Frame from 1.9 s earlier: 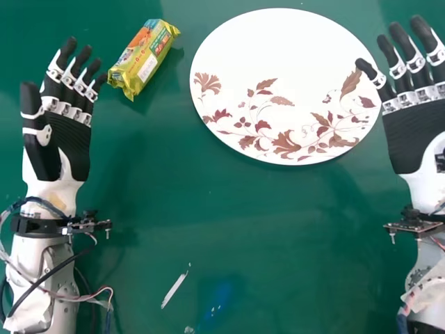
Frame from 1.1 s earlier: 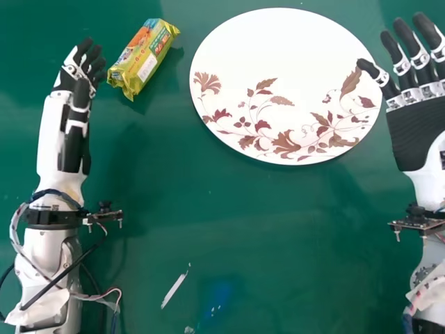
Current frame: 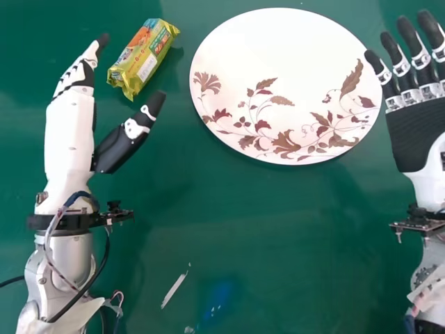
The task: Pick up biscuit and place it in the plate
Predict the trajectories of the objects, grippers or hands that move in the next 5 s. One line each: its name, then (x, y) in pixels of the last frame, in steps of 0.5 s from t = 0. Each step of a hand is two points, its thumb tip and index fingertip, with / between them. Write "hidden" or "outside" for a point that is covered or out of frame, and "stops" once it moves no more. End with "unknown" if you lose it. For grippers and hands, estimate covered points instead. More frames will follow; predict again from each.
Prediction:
left robot hand: (161, 94)/(106, 36) (140, 91)/(72, 32) (140, 113)/(78, 42) (134, 120)/(80, 45) (128, 116)/(81, 41) (125, 101)/(79, 30) (134, 91)/(89, 25) (148, 86)/(107, 24) (153, 82)/(116, 25) (151, 84)/(117, 29) (148, 93)/(119, 40)
right robot hand: (444, 90)/(423, 13) (444, 90)/(428, 11) (444, 92)/(421, 10) (444, 101)/(394, 23) (444, 96)/(374, 22) (444, 89)/(362, 19) (444, 87)/(358, 18) (444, 88)/(357, 20) (444, 89)/(359, 22) stops

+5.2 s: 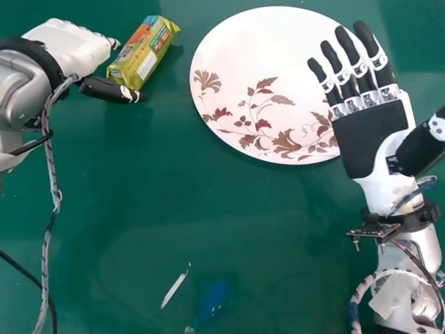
yellow biscuit packet: (143, 58) (143, 58) (143, 56) (143, 55) (143, 54) (142, 52) (145, 52) (148, 45) (140, 28) (120, 12) (117, 4)
left robot hand: (146, 98)/(120, 45) (150, 95)/(127, 43) (149, 89)/(126, 37) (150, 92)/(128, 42) (150, 89)/(128, 46) (147, 79)/(125, 45) (149, 76)/(127, 45) (151, 70)/(127, 39) (145, 56)/(116, 24) (129, 41)/(96, 9) (129, 31)/(92, 1)
right robot hand: (444, 90)/(359, 24) (444, 90)/(356, 25) (444, 89)/(358, 23) (444, 88)/(360, 20) (444, 92)/(371, 15) (444, 100)/(390, 9) (444, 104)/(396, 9) (444, 103)/(392, 13) (444, 102)/(388, 19) (444, 100)/(383, 22) (444, 95)/(379, 21)

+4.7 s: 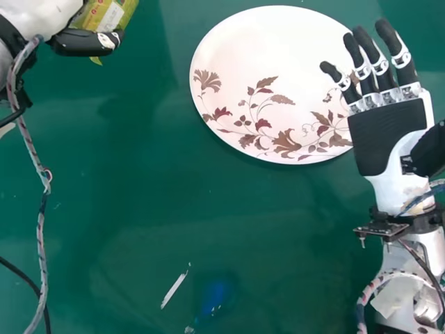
yellow biscuit packet: (110, 6) (122, 3) hidden hidden (219, 0) (241, 11) (266, 27) (280, 50) (279, 80) (278, 95) (281, 88)
left robot hand: (121, 35)/(86, 3) (134, 29)/(96, 0) (157, 0)/(122, 0) (193, 7)/(153, 0) (230, 13)/(183, 0) (253, 35)/(211, 7) (270, 61)/(235, 19) (277, 88)/(247, 46) (277, 115)/(251, 79) (276, 128)/(253, 94) (279, 120)/(256, 86)
right robot hand: (444, 99)/(381, 23) (444, 93)/(378, 19) (444, 93)/(374, 26) (444, 92)/(369, 33) (444, 91)/(365, 41) (444, 94)/(379, 38) (444, 98)/(398, 31) (444, 101)/(418, 22) (444, 101)/(431, 20) (444, 103)/(439, 20) (444, 103)/(441, 21)

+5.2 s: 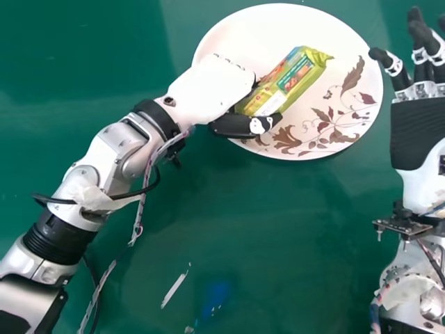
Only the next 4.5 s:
yellow biscuit packet: (282, 84) (282, 76) (285, 100) stops
left robot hand: (280, 116)/(257, 83) (281, 106)/(259, 74) (284, 118)/(259, 75) (269, 124)/(249, 83) (257, 102)/(235, 62) (241, 79)/(219, 41) (204, 65)/(195, 25) (159, 64)/(174, 24) (87, 56)/(101, 13) (14, 47)/(27, 2)
right robot hand: (444, 103)/(442, 21) (444, 104)/(444, 17) (444, 106)/(444, 10) (444, 106)/(444, 7) (444, 106)/(441, 20) (444, 106)/(436, 31) (444, 104)/(433, 27) (444, 103)/(433, 27) (444, 104)/(430, 35) (444, 104)/(427, 44)

